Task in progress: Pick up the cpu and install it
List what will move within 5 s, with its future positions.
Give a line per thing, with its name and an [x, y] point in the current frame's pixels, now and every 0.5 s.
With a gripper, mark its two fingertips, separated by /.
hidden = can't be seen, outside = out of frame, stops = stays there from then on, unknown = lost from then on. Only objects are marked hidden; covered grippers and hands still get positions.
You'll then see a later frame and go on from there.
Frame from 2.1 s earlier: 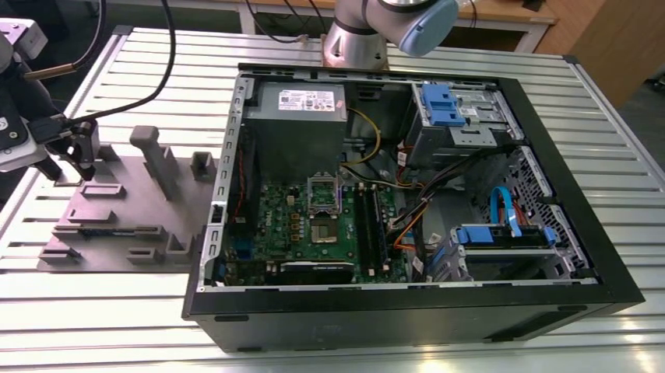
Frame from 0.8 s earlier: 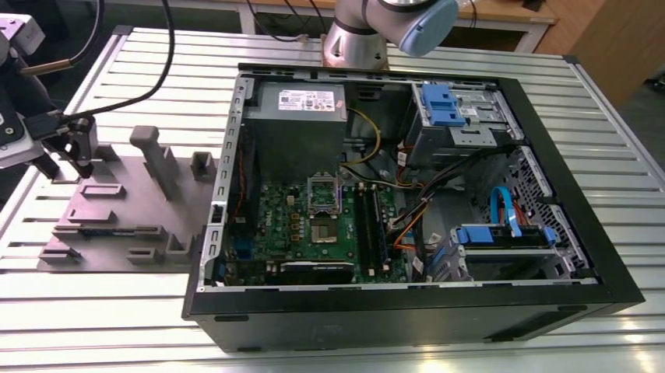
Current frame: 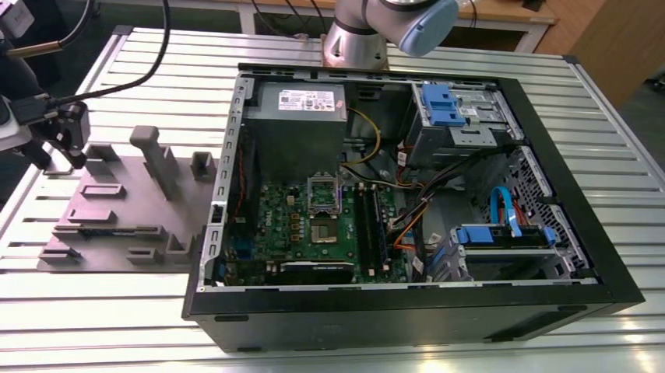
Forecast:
square silver CPU: [59, 165] [56, 161] [53, 157] [48, 153] [46, 150] [44, 148] [43, 147] [42, 146] [41, 145] [38, 141] [33, 137]
gripper: [85, 173]/[55, 173] [82, 169]/[51, 169] [79, 165]/[48, 166] [75, 161]/[43, 161] [73, 158]/[41, 158] [73, 158]/[40, 158] [70, 155]/[38, 155] [69, 154]/[37, 154] [69, 154]/[36, 154] [66, 150]/[33, 151] [62, 145]/[28, 146]

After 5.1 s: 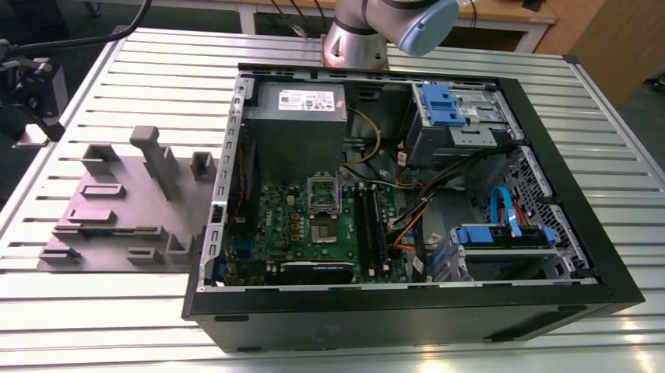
square silver CPU: [32, 136] [30, 132] [27, 130] [24, 127] [23, 126] [21, 124] [18, 120] [17, 118] [18, 118] [24, 118] [32, 118]
gripper: [61, 144]/[27, 144] [58, 140]/[23, 140] [57, 140]/[23, 140] [55, 136]/[20, 137] [54, 135]/[19, 135] [52, 134]/[17, 134] [47, 128]/[12, 128] [47, 128]/[11, 128] [48, 127]/[12, 127] [53, 127]/[18, 128] [61, 128]/[26, 128]

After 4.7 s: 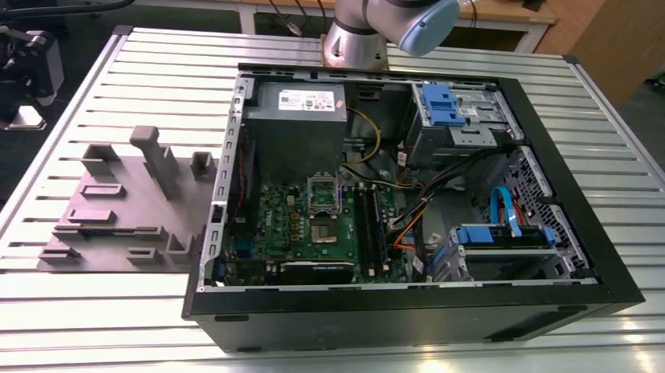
square silver CPU: [26, 118] [36, 118] [45, 118] [52, 119] [59, 119] [66, 119] [75, 119] [87, 120] [100, 120] [113, 120] [123, 121]
gripper: [57, 127]/[21, 128] [65, 128]/[30, 128] [75, 128]/[39, 128] [85, 128]/[50, 128] [91, 128]/[56, 128] [95, 128]/[60, 128] [105, 128]/[70, 128] [115, 128]/[80, 128] [126, 129]/[92, 129] [140, 129]/[105, 129] [150, 129]/[116, 129]

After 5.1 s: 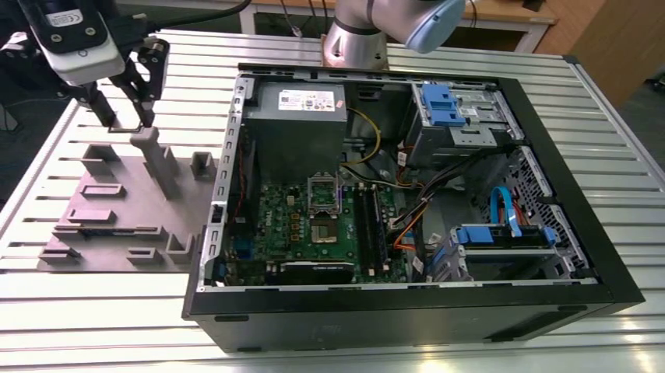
square silver CPU: [125, 121] [125, 121] [126, 121] [128, 121] [140, 122] [152, 122] [164, 123] [177, 123] [192, 124] [207, 124] [222, 125]
gripper: [151, 129]/[117, 129] [151, 129]/[117, 129] [151, 129]/[117, 129] [153, 129]/[119, 129] [161, 129]/[128, 129] [171, 129]/[138, 129] [185, 130]/[152, 130] [199, 130]/[166, 131] [214, 131]/[181, 131] [228, 131]/[196, 131] [243, 131]/[211, 131]

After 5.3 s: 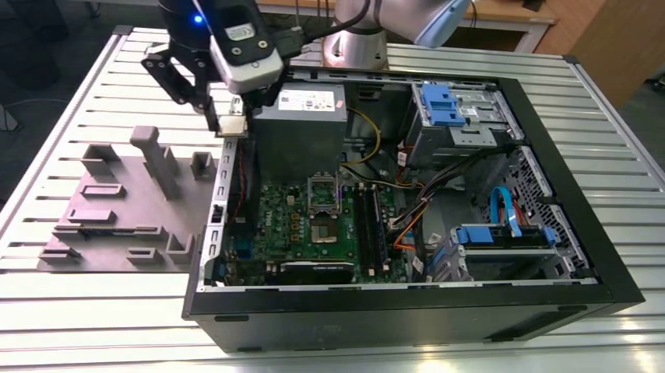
square silver CPU: [232, 125] [247, 126] [262, 126] [278, 127] [296, 127] [306, 128] [312, 128] [313, 131] [315, 135] [316, 139] [318, 143]
gripper: [252, 132]/[220, 132] [267, 132]/[235, 132] [282, 132]/[250, 132] [298, 132]/[267, 132] [314, 133]/[283, 133] [328, 133]/[298, 133] [330, 133]/[299, 133] [330, 135]/[299, 135] [332, 139]/[302, 139] [336, 142]/[306, 143] [336, 147]/[307, 148]

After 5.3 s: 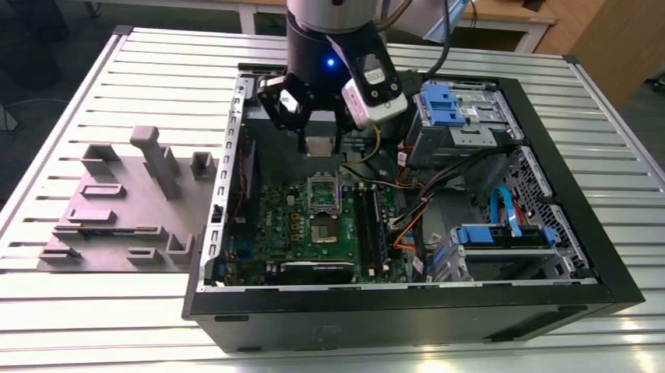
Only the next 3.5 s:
square silver CPU: [319, 146] [320, 147] [321, 148] [322, 149] [323, 150] [323, 152] [323, 156] [323, 160]
gripper: [336, 151]/[307, 151] [339, 153]/[310, 153] [339, 153]/[311, 153] [340, 153]/[311, 153] [340, 153]/[311, 153] [340, 155]/[311, 156] [340, 160]/[311, 161] [340, 164]/[311, 165]

